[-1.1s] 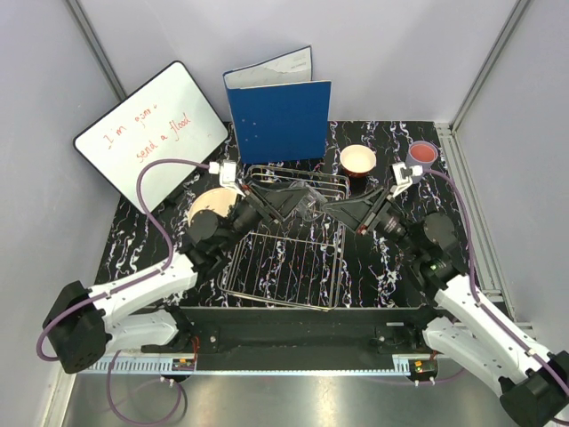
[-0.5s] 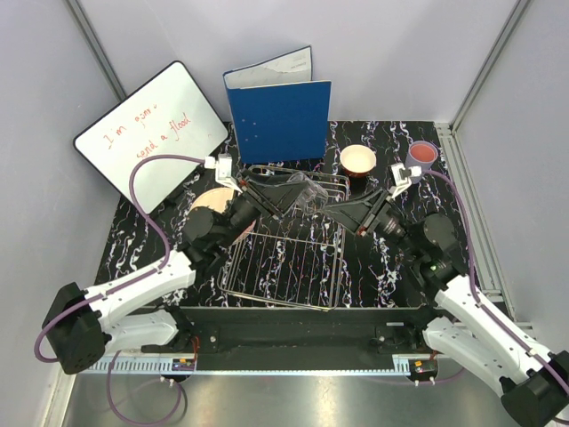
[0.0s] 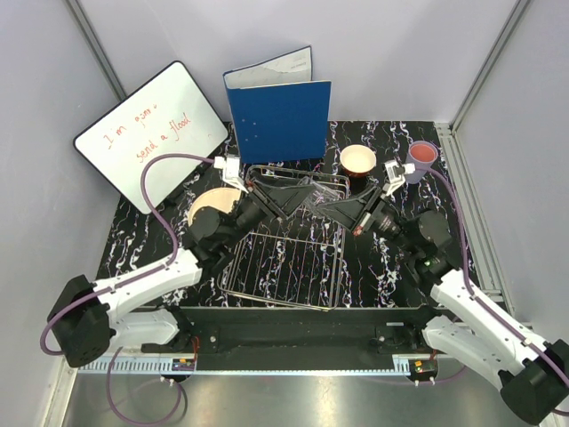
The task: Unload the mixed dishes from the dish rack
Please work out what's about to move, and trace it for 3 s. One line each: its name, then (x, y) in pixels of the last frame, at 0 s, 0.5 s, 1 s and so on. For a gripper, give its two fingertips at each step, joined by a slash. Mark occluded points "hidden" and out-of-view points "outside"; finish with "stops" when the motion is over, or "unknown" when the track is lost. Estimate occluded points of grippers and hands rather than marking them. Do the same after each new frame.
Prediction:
clear drinking glass: (319, 196) (383, 159) (399, 181) (391, 197) stops
robot's left gripper: (311, 181)/(315, 186) (247, 180)/(265, 172) (240, 213)/(266, 204) (247, 224)/(275, 216) (253, 231)/(280, 224) (251, 229)/(280, 224) (243, 235)/(274, 232)
robot's right gripper: (318, 205)/(318, 205) (377, 167)/(377, 167) (392, 178)/(392, 178) (384, 199)/(384, 199) (380, 192)/(388, 196) (382, 145)/(393, 153) (349, 174)/(371, 179)

